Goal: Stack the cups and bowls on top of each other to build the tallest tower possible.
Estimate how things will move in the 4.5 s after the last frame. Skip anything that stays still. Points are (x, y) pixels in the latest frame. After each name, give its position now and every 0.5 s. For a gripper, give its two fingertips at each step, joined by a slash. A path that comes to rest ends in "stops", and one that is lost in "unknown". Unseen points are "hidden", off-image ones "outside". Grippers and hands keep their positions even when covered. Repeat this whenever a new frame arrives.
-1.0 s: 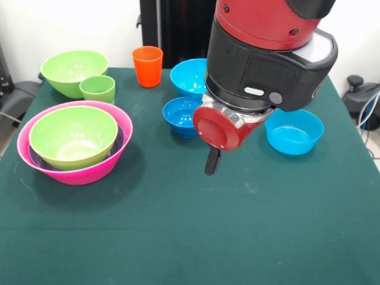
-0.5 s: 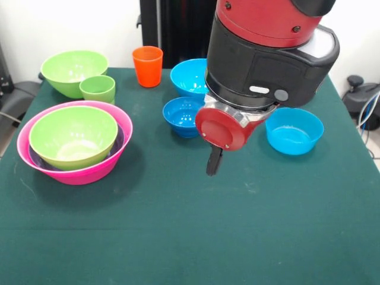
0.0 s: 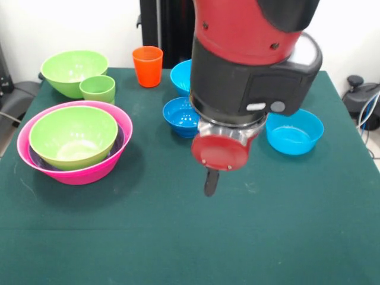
gripper: (205, 186)/(211, 161) (210, 220)/(212, 194) (221, 240)/(222, 215) (266, 258)/(262, 234) (328, 236)/(322, 212) (368, 203)/(359, 178) outside (374, 150)/(367, 125) (338, 136)/(336, 113) (324, 132)/(323, 110)

